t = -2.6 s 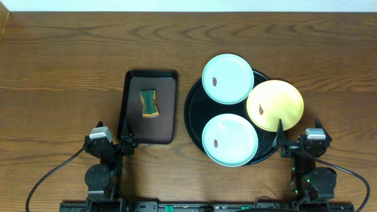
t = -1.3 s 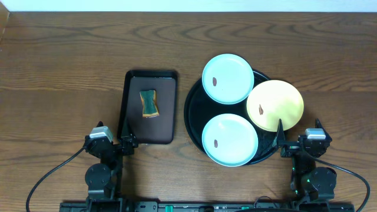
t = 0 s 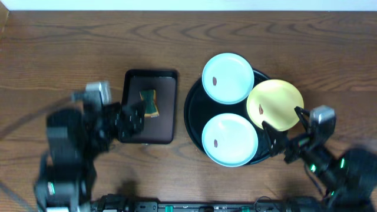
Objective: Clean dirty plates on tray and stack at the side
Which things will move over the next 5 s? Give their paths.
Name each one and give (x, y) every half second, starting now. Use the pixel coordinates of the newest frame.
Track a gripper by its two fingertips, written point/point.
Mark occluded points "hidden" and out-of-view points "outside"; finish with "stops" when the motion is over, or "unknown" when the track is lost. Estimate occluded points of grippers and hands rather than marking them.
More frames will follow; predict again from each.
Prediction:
green and yellow sponge: (149, 104) (149, 104) (149, 104) (150, 107) (151, 110) (153, 111) (152, 109) (151, 106) (152, 97) (155, 95) (162, 90)
robot's left gripper: (128, 98)/(152, 100) (134, 99)/(156, 96) (145, 103)/(155, 103) (147, 110)/(154, 109) (142, 89)/(156, 88) (147, 94)/(159, 93) (150, 105)/(162, 105) (152, 112)/(153, 112) (155, 88)/(157, 88) (159, 89)/(161, 89) (160, 86)/(161, 86)
robot's right gripper: (264, 120)/(294, 108) (254, 84)/(276, 83) (237, 99)/(257, 96) (233, 102)/(253, 98) (233, 102)/(253, 97) (233, 102)/(253, 98) (236, 100)/(258, 96) (246, 87)/(265, 84) (244, 78)/(256, 77) (253, 75)/(265, 75) (249, 75)/(255, 75)

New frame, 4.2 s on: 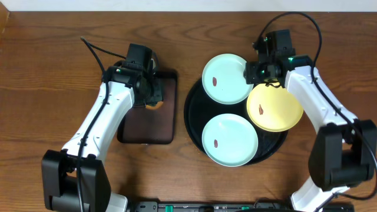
green and yellow sponge: (153, 97) (156, 94) (167, 87) (178, 81) (194, 81) (214, 88) (218, 92) (212, 91) (210, 87) (209, 81) (209, 80)
mint green plate: (228, 79) (228, 79) (228, 82) (229, 86) (229, 88) (229, 89) (229, 90) (227, 91) stops
yellow plate: (275, 106) (275, 108) (276, 110) (276, 113) (277, 114) (277, 114) (277, 114) (275, 112) (274, 111) stops
robot's left gripper: (157, 91)/(158, 91) (160, 88)/(161, 88) (160, 86)/(161, 86) (182, 79)/(183, 80) (197, 81)/(199, 81) (223, 91)/(224, 91) (222, 92)/(223, 91) (206, 90)/(207, 90) (198, 84)/(199, 84) (199, 75)/(201, 75) (212, 77)/(213, 77)
robot's right gripper: (246, 74)/(259, 73) (250, 77)/(259, 77) (249, 78)/(249, 78) (250, 85)/(250, 85) (255, 86)/(255, 86) (253, 87)/(253, 87) (254, 87)/(254, 87) (252, 89)/(252, 89) stops

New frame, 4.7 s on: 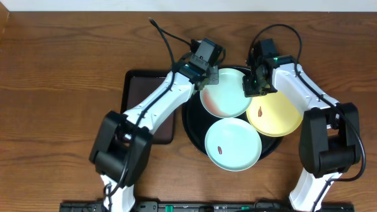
green and yellow sponge: (209, 79) (209, 80) (208, 81) (209, 86) (210, 91) (195, 98) (169, 106) (149, 112) stops
mint green plate: (226, 93) (226, 94) (226, 95) (225, 95) (225, 95) (225, 96) (226, 96) (228, 94) (233, 86) (230, 81) (223, 74)
robot's left gripper: (209, 71)/(210, 71) (209, 81)/(210, 81) (201, 77)/(202, 77) (212, 87)/(213, 87) (205, 93)/(206, 94) (197, 80)/(198, 80) (145, 90)/(146, 89) (134, 107)/(154, 104) stops
robot's right gripper: (252, 91)/(252, 91) (252, 91)/(252, 91) (251, 92)/(251, 92) (252, 92)/(252, 92) (252, 92)/(252, 92) (252, 92)/(252, 92) (252, 92)/(252, 92) (252, 91)/(252, 91) (257, 76)/(257, 76) (250, 65)/(250, 65) (240, 64)/(240, 64)

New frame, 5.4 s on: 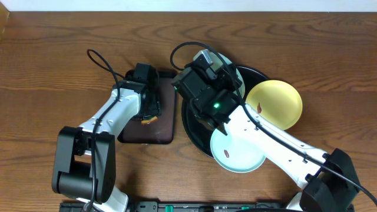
mint green plate: (219, 78) (219, 79) (219, 79) (220, 78) (242, 71) (326, 68) (337, 87) (347, 106) (349, 110) stops
robot's right gripper: (233, 66)/(233, 66) (233, 66)/(233, 66) (233, 65)/(233, 65) (234, 64)/(234, 64) (270, 63)/(270, 63) (358, 85)/(358, 85) (373, 128)/(373, 128) (363, 104)/(371, 120) (297, 92)/(320, 101) (295, 96)/(311, 100) (299, 97)/(311, 102)

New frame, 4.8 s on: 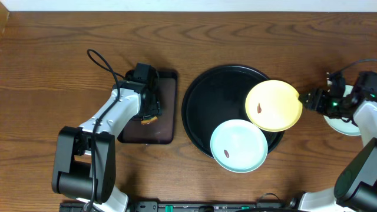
yellow plate: (274, 105) (274, 105) (275, 102) (277, 98) (263, 94) (257, 96) stops
robot's left gripper: (134, 108)/(154, 105) (134, 108)/(154, 105) (134, 108)/(154, 105) (134, 108)/(155, 105) (139, 112)/(159, 109) (138, 105)/(154, 102) (148, 102)/(149, 102) (143, 102)/(155, 100) (150, 111)/(151, 111) (144, 105)/(156, 104) (150, 108)/(151, 108)
robot's right gripper: (300, 98)/(314, 103) (293, 101)/(300, 105) (295, 102)/(295, 102) (297, 103)/(297, 103) (288, 89)/(288, 89) stops

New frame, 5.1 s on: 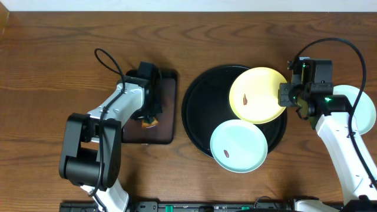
green and yellow sponge: (149, 116) (181, 82) (204, 88) (227, 94) (246, 99) (241, 100) (231, 99) (212, 95) (193, 91) (176, 93) (162, 103)
yellow plate: (259, 95) (258, 97) (255, 96) (253, 95) (250, 94) (250, 95) (248, 95) (246, 94) (244, 94) (242, 91) (243, 86)
robot's left gripper: (150, 108)/(151, 108) (184, 77)/(185, 77) (224, 85)/(225, 85) (242, 94)/(243, 94) (247, 98)/(248, 98) (245, 100)/(246, 100) (227, 95)/(228, 95) (219, 85)/(221, 86) (209, 74)/(211, 74) (155, 89)/(156, 89) (134, 108)/(153, 103)
robot's right gripper: (287, 88)/(287, 88) (286, 90)/(286, 90) (277, 92)/(277, 92) (274, 95)/(274, 95) (275, 87)/(275, 87) (274, 87)/(274, 87) (273, 87)/(273, 87) (268, 88)/(268, 88) (270, 89)/(270, 89) (268, 90)/(268, 90) (270, 80)/(270, 80)

